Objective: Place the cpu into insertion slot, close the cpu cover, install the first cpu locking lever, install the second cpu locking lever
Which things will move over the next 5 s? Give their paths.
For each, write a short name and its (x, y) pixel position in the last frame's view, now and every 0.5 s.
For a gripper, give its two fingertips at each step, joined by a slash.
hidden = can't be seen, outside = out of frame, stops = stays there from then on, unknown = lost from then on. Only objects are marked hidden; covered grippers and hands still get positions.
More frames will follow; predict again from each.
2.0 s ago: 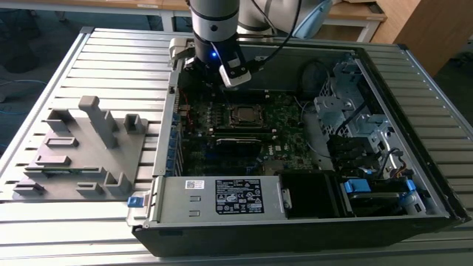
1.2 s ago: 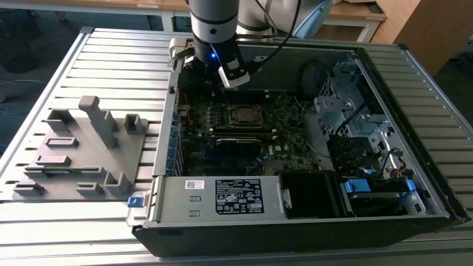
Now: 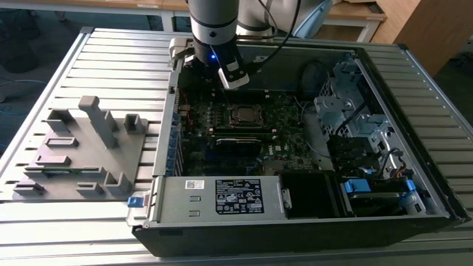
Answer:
metal cpu locking lever: (225, 95) (227, 94) (230, 94) (233, 94) (236, 94) (238, 94) (240, 95) (241, 96) stops
gripper: (216, 87)/(216, 87) (218, 87)/(218, 87) (222, 87)/(222, 87) (226, 87)/(226, 87) (231, 88)/(231, 88) (235, 89)/(235, 89) (239, 90)/(239, 90) stops

